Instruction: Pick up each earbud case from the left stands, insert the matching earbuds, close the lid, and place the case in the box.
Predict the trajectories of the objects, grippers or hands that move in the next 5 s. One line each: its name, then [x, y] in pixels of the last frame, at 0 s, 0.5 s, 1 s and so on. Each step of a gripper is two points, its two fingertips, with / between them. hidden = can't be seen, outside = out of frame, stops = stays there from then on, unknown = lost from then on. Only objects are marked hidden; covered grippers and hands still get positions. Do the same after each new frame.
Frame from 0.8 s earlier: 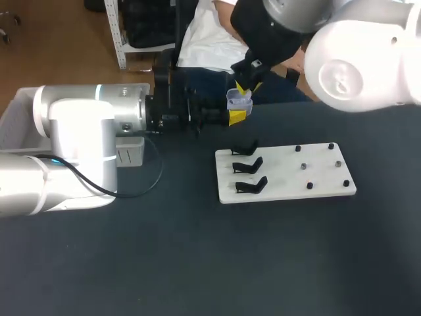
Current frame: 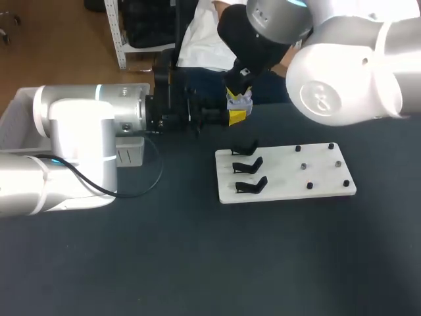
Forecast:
lavender earbud case: [239, 103] [239, 103] [239, 103] [239, 104] [239, 105] [239, 105] [239, 103] [239, 103] [239, 105] [239, 106] [208, 93]
robot's left gripper: [243, 106]/[244, 113] [243, 106]/[244, 113] [243, 106]/[244, 113] [243, 106]/[244, 113] [242, 107]/[244, 114] [243, 106]/[244, 114] [243, 106]/[244, 113] [243, 106]/[244, 113] [243, 106]/[244, 113] [243, 106]/[244, 113] [215, 94]/[217, 101]
robot's right gripper: [235, 96]/[241, 92] [233, 97]/[238, 94] [234, 99]/[239, 95] [234, 101]/[239, 97] [233, 103]/[239, 98] [230, 104]/[239, 97] [225, 101]/[238, 91] [231, 71]/[252, 61] [239, 86]/[258, 79] [238, 91]/[264, 82] [274, 70]/[315, 63]

